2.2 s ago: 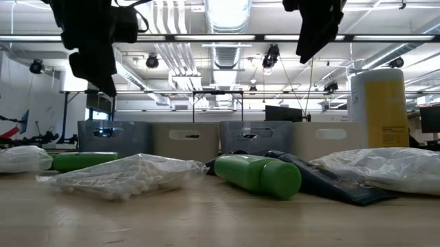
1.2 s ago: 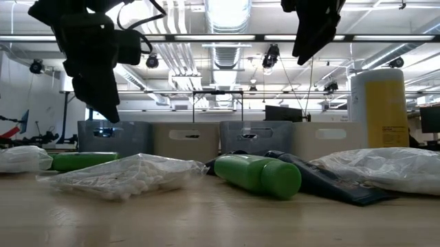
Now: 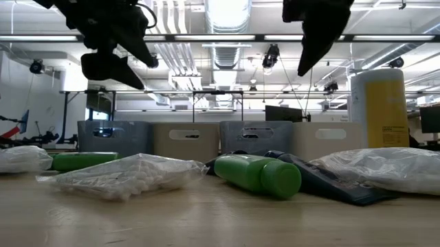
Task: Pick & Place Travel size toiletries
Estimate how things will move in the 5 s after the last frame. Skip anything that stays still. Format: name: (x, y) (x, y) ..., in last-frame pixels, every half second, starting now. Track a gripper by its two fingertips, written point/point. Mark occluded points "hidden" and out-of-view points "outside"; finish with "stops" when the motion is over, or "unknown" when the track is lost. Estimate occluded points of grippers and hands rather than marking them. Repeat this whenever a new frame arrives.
green bottle: (81, 162) (81, 162) (81, 162) (81, 162) (81, 162) (81, 162) (81, 162) (80, 162) (80, 161) (84, 152) (98, 119)
robot's left gripper: (142, 86)/(152, 64) (89, 108)/(105, 86) (95, 112)/(81, 101) (89, 139)/(79, 132) (89, 157)/(78, 153) (110, 134)/(99, 132) (97, 134)/(82, 138) (83, 163)/(69, 174) (81, 168)/(71, 174) (79, 167)/(71, 171) (104, 121)/(98, 119)
robot's right gripper: (300, 73)/(300, 76) (296, 94)/(295, 97) (264, 69)/(274, 77) (262, 73)/(274, 81) (271, 79)/(282, 86) (271, 79)/(282, 86) (271, 80)/(282, 86) (272, 81)/(282, 86) (266, 78)/(277, 84) (265, 77)/(277, 84) (261, 71)/(270, 81)

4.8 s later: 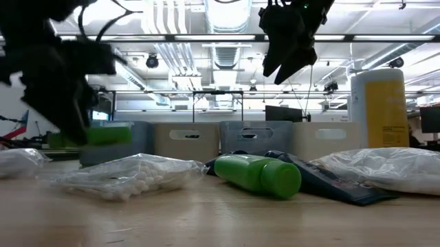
green bottle: (89, 137) (110, 92) (164, 36) (188, 27) (193, 34) (193, 34) (193, 36) (198, 41) (235, 63) (305, 89) (303, 115)
robot's left gripper: (92, 143)/(86, 142) (114, 98)/(107, 99) (163, 41)/(164, 43) (185, 34)/(188, 36) (190, 38)/(193, 41) (190, 39)/(193, 41) (189, 40)/(192, 42) (188, 41)/(191, 43) (156, 53)/(161, 56) (139, 58)/(145, 61) (136, 65)/(142, 69)
robot's right gripper: (266, 76)/(276, 84) (242, 44)/(251, 60) outside/(227, 30) (205, 1)/(216, 34) (200, 9)/(211, 37) (199, 24)/(210, 47) (198, 28)/(208, 48) (200, 32)/(205, 42) (241, 55)/(246, 60) (308, 85)/(314, 85) (306, 111)/(313, 110)

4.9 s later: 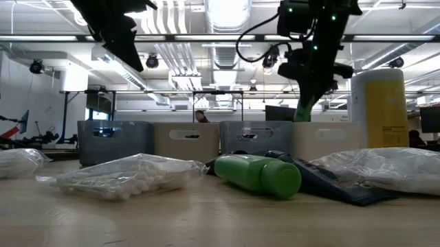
dark blue tube: (225, 163) (225, 163) (225, 163) (225, 163) (225, 163) (225, 163) (225, 163) (225, 163) (225, 163) (223, 158) (225, 134)
robot's left gripper: (136, 65)/(142, 69) (137, 65)/(142, 69) (86, 102)/(79, 100) (23, 136)/outside (67, 131)/(34, 132) (66, 132)/(36, 133) (39, 140)/(16, 142) (37, 139)/(5, 143) (46, 135)/(23, 141) stops
robot's right gripper: (304, 107)/(310, 106) (308, 119)/(322, 118) (284, 89)/(298, 95) (283, 88)/(299, 94) (282, 82)/(297, 94) (272, 104)/(292, 117) (237, 101)/(268, 118) (216, 124)/(260, 138) (217, 156)/(257, 164) (223, 173)/(250, 177) (222, 142)/(236, 147)

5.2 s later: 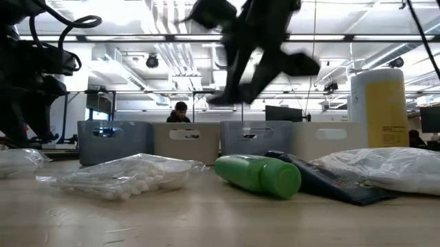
dark blue tube: (231, 96) (280, 89) (255, 71) (206, 48) (181, 49) (183, 50) (183, 50) (182, 53) (170, 62) (134, 79) (118, 92)
robot's left gripper: (45, 136)/(24, 140) (62, 130)/(46, 132) (61, 130)/(52, 130) (104, 93)/(89, 95) (145, 63)/(129, 77) (159, 49)/(146, 65) (176, 58)/(167, 71) (177, 65)/(175, 68) (168, 74)/(168, 75) (120, 87)/(120, 87) (121, 95)/(121, 95)
robot's right gripper: (231, 99)/(244, 105) (299, 61)/(311, 64) (261, 84)/(269, 89) (215, 43)/(221, 56) (190, 40)/(198, 55) (191, 40)/(198, 56) (188, 38)/(196, 55) (187, 44)/(196, 59) (181, 38)/(195, 63) (201, 30)/(222, 52) (207, 35)/(228, 54)

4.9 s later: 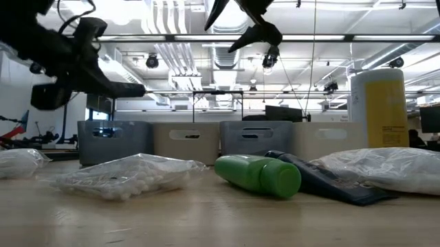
dark blue tube: (118, 90) (117, 102) (118, 113) hidden hidden hidden hidden hidden hidden hidden hidden
green bottle: (257, 176) (257, 176) (257, 176) (257, 176) (257, 176) (257, 176) (257, 176) (256, 176) (248, 176) (221, 174) (219, 177)
robot's left gripper: (117, 93)/(117, 92) (127, 101)/(127, 101) (126, 113)/(127, 112) (122, 121)/(131, 111) (141, 81)/(147, 68) (145, 55)/(146, 39) (138, 53)/(139, 35) (130, 50)/(129, 31) (129, 52)/(128, 33) stops
robot's right gripper: (207, 31)/(228, 52) (208, 40)/(227, 56) (208, 41)/(227, 57) (207, 40)/(229, 59) (213, 44)/(237, 65) (232, 56)/(262, 77) (253, 82)/(292, 104) (265, 120)/(311, 141) (255, 145)/(292, 159) (281, 184)/(311, 187) (298, 187)/(308, 187)

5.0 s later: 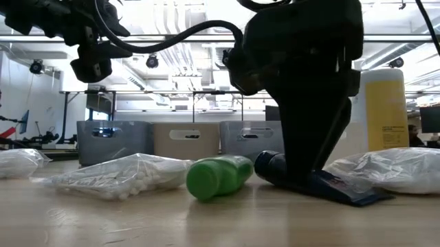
dark blue tube: (317, 180) (300, 146) (252, 64) (221, 25) (215, 20) (215, 19) (214, 19) (203, 31) (192, 43) (180, 55) (146, 71)
clear bag of white items: (387, 170) (401, 166) (393, 171) stops
robot's left gripper: (130, 53)/(128, 35) (128, 60)/(127, 42) (134, 16)/outside (142, 22)/outside (171, 7)/outside (197, 28)/(181, 1) (202, 31)/(185, 3) (199, 27)/(185, 4) (199, 28)/(187, 10) (181, 60)/(175, 49) (135, 58)/(137, 57)
robot's right gripper: (298, 187)/(308, 187) (285, 169)/(293, 172) (228, 54)/(232, 60) (196, 27)/(200, 34) (193, 11)/(196, 19) (200, 16)/(203, 24) (204, 18)/(206, 26) (202, 18)/(205, 25) (202, 11)/(208, 28) outside/(238, 21) (250, 13)/(269, 29)

